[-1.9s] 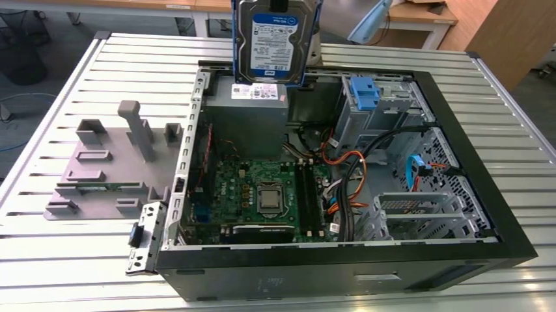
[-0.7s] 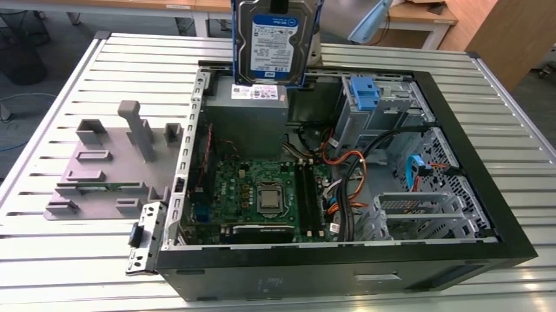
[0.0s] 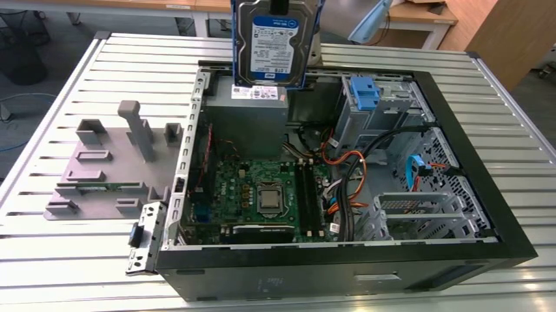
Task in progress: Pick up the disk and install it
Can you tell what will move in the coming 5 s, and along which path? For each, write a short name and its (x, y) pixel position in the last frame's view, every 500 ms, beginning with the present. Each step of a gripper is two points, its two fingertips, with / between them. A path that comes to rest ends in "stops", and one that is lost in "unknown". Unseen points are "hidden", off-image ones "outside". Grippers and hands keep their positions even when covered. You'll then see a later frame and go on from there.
robot gripper: (279, 14)/(278, 7) (279, 15)/(279, 8) (280, 16)/(279, 9) (280, 18)/(279, 11) (280, 20)/(279, 13) (280, 21)/(279, 14) stops

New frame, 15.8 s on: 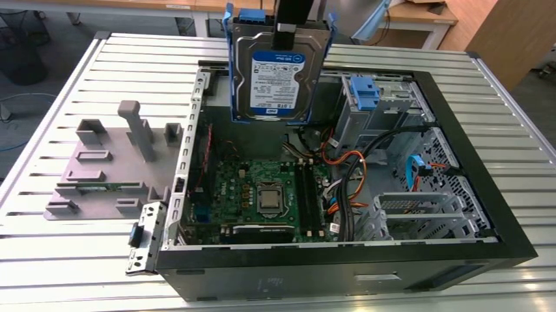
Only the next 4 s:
hard disk in blue caddy: (277, 68) (278, 71) (278, 74) (278, 78) (279, 80) (279, 81) (279, 82) stops
robot gripper: (283, 49)/(282, 41) (284, 52)/(283, 43) (284, 55)/(283, 47) (284, 59)/(283, 51) (285, 62)/(284, 53) (285, 63)/(284, 54) (285, 64)/(284, 55) stops

